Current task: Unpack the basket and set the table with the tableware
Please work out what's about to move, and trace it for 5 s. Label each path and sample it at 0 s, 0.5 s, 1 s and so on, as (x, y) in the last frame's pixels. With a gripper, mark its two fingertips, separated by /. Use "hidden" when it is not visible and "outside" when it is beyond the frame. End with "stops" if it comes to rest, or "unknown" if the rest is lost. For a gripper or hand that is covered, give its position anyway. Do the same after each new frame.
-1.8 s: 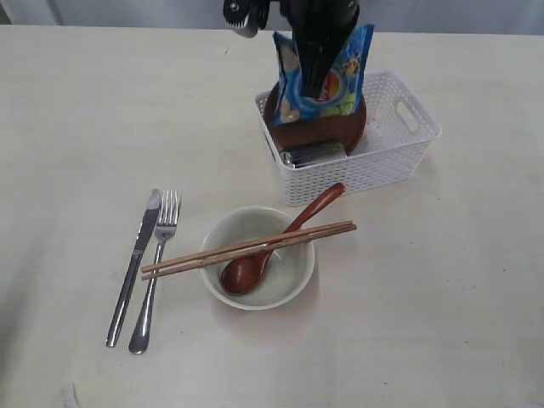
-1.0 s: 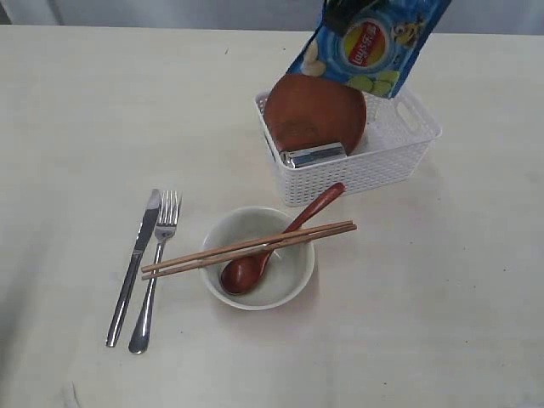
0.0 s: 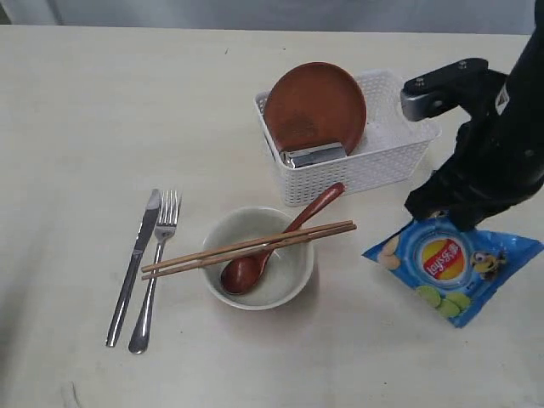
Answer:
blue chip bag: (450, 263) (448, 259) (445, 254) (443, 250) stops
brown round plate: (314, 111) (314, 111) (314, 111) (314, 111) (297, 97) (349, 75) (425, 36) (345, 12) (264, 66) (253, 134) (260, 135)
white plastic basket: (347, 137) (347, 137) (347, 137) (347, 137) (307, 125) (337, 102) (381, 82) (390, 78) stops
steel cup: (314, 160) (314, 160) (314, 160) (314, 160) (265, 129) (294, 97) (350, 68) (368, 61) stops
robot's right gripper: (466, 217)/(466, 217) (421, 169)/(465, 150) (347, 74)/(381, 67) (323, 80)/(348, 64) (320, 81)/(327, 75) (364, 68)/(372, 62) (463, 27)/(472, 24) outside (284, 70)/(292, 71) (286, 121)/(294, 121) (295, 122)/(304, 122)

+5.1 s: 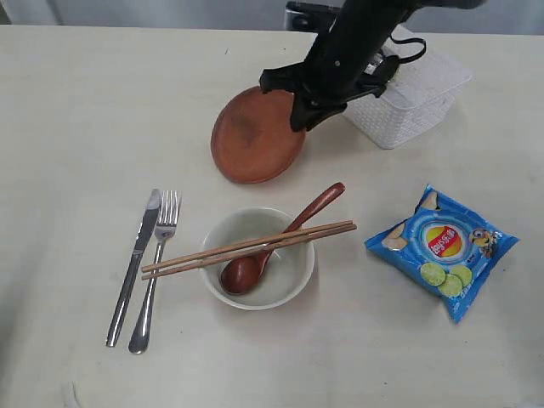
blue chip bag: (443, 250) (443, 250) (443, 250) (443, 249) (442, 248) (439, 237) (425, 210) (412, 182) (378, 115) (293, 110) (257, 135)
brown round plate: (258, 134) (260, 163) (248, 170) stops
robot's right gripper: (293, 128)/(302, 128) (305, 141)/(330, 138) (472, 186)/(506, 189) (463, 252)/(497, 264) (467, 254)/(501, 264) (460, 258)/(516, 273) (431, 268)/(453, 276) (441, 223)/(442, 223) (429, 82)/(429, 82) (308, 94)/(309, 94) (283, 138)/(284, 138)

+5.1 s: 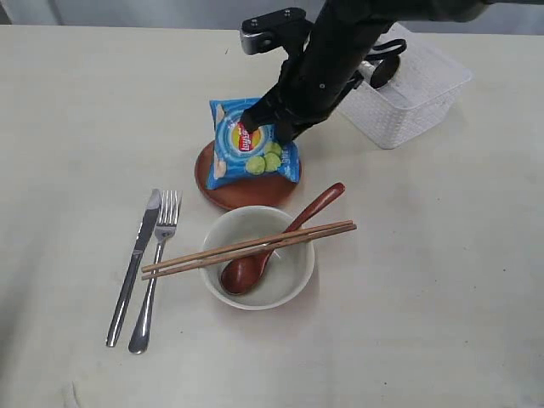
blue chip bag: (252, 142) (261, 153) stops
steel cup: (371, 60) (371, 60) (371, 60) (371, 60) (371, 60) (370, 58) (369, 57) hidden hidden hidden (186, 80)
robot's right gripper: (280, 139)/(283, 138) (266, 131)/(306, 114) (366, 47)/(416, 53) (361, 37)/(396, 61) (359, 46)/(391, 70) (358, 45)/(387, 69) (375, 50)/(381, 54) (384, 13)/(386, 14) outside (236, 4)/(240, 4) (157, 67)/(161, 67)

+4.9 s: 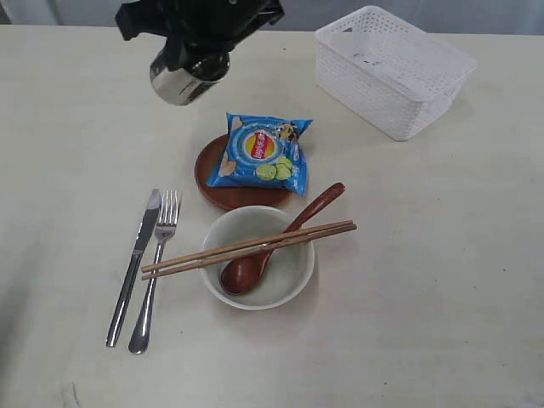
steel cup: (189, 72) (177, 112) (180, 129) (175, 135) (170, 139) (165, 140) stops
robot's right gripper: (174, 60)/(178, 59) (155, 111)/(159, 110) (159, 131)/(162, 129) (157, 137)/(160, 135) (134, 139)/(175, 120) (117, 52)/(125, 49) outside outside stops

